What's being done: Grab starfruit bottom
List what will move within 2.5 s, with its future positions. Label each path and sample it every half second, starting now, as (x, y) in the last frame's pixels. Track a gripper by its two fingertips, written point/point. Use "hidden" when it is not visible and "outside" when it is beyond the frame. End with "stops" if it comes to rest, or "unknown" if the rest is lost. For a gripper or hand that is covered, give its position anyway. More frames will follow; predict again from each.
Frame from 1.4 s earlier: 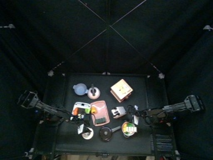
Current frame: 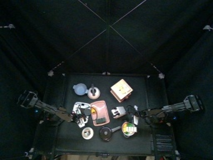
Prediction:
left gripper: (84, 123)/(80, 123) (83, 122)/(80, 121) (82, 121)/(80, 118) (81, 120)/(80, 115) stops

